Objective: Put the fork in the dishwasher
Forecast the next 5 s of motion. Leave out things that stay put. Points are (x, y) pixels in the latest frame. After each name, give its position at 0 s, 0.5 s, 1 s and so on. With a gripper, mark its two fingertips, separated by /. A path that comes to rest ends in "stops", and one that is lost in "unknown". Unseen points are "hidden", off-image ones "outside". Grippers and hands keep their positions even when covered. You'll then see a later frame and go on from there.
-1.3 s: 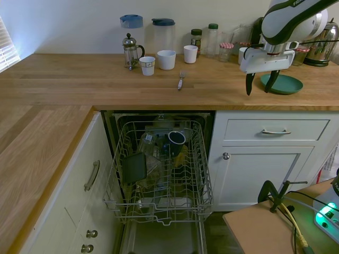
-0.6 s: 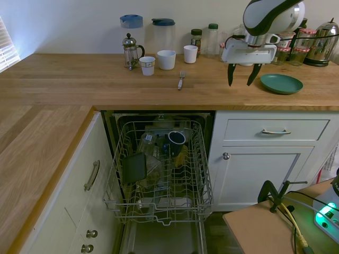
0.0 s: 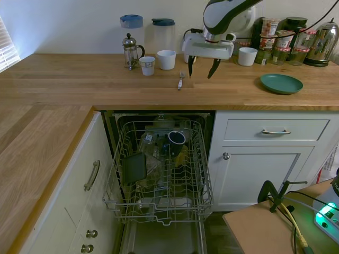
gripper: (210, 78)/(193, 76) (194, 77)/(177, 75) (191, 77)/(175, 74) (189, 81)/(174, 78) (189, 82)/(173, 79) (188, 81)/(175, 79) (185, 81)/(178, 80) (184, 80)/(184, 80) (185, 72)/(184, 72) (184, 82)/(183, 82) (181, 87)/(180, 87)

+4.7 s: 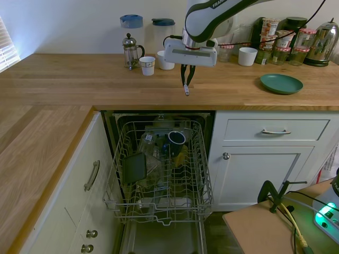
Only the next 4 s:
fork with white handle: (185, 85) (181, 94) (180, 116) (185, 137) (188, 153) (188, 163) (185, 171) (182, 177) (179, 183)
gripper: (185, 85)/(184, 85) (179, 92)/(178, 92) (177, 113)/(175, 113) (179, 133)/(178, 133) (188, 153)/(186, 153) (188, 157)/(186, 157) (184, 172)/(182, 172) (180, 177)/(179, 177) (179, 175)/(177, 175)

